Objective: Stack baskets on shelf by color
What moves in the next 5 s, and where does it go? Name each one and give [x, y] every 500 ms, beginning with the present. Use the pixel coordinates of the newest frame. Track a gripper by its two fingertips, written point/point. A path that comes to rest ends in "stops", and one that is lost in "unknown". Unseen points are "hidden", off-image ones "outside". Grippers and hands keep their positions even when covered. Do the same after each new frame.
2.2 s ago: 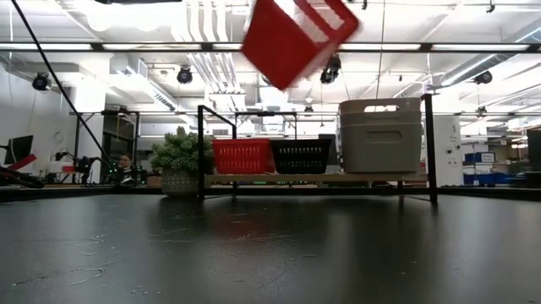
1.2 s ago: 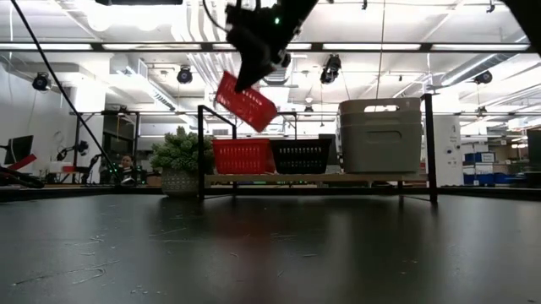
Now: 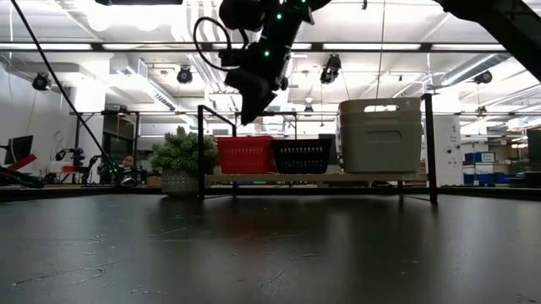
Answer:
right gripper: [243, 126]/[249, 122] [260, 96]/[260, 93] [271, 68]/[269, 63] [362, 84]/[362, 80] [452, 100]/[455, 96] outside outside outside outside outside outside

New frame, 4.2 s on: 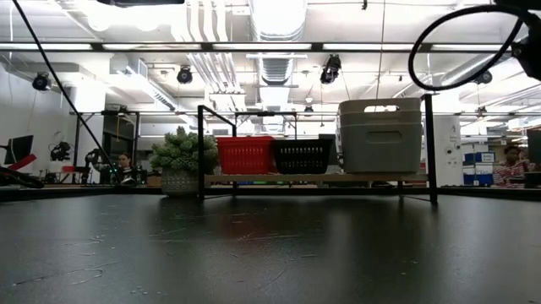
black plastic basket: hidden hidden hidden [316, 26] [303, 64] [294, 100] [302, 126] [304, 137] [303, 145] [303, 152] [303, 152]
right gripper: outside outside outside outside outside [284, 91]/[282, 87] [291, 122]/[290, 118] [294, 132]/[294, 128] [292, 128]/[294, 124] [286, 112]/[283, 110] [272, 129]/[269, 127]

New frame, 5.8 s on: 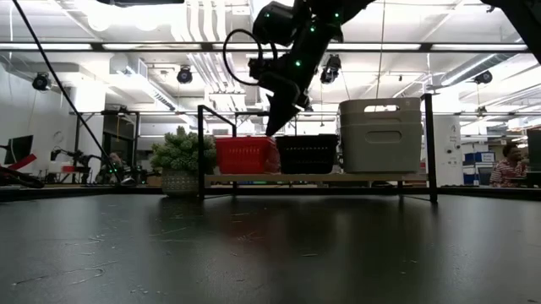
right gripper: [270, 137]/[266, 134] [256, 130]/[253, 128] [248, 143]/[244, 140] [254, 143]/[251, 140] [264, 144]/[261, 141] [255, 133]/[253, 130] [276, 93]/[273, 89] [320, 66]/[318, 62] [368, 55]/[366, 51] [378, 67]/[375, 62] [379, 71]/[376, 66]

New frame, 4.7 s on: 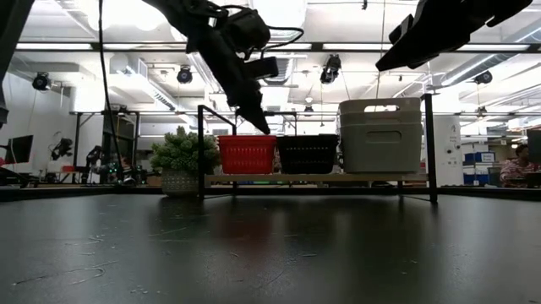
left gripper: [267, 134]/[270, 133] [267, 139]/[270, 137] [262, 136]/[265, 135] [257, 134]/[261, 132] [254, 133]/[258, 131] outside [129, 33]/[133, 30] [121, 81]/[125, 79] [123, 89]/[126, 85] [124, 96]/[126, 92] [125, 101]/[127, 97]
right gripper: [379, 71]/[376, 66] [379, 71]/[376, 66] [380, 73]/[377, 68] [381, 75]/[377, 70] [385, 82]/[382, 77] [400, 79]/[398, 74] [422, 61]/[420, 57] [430, 62]/[427, 58] [428, 66]/[426, 62] [427, 71]/[425, 67] [426, 73]/[424, 69]

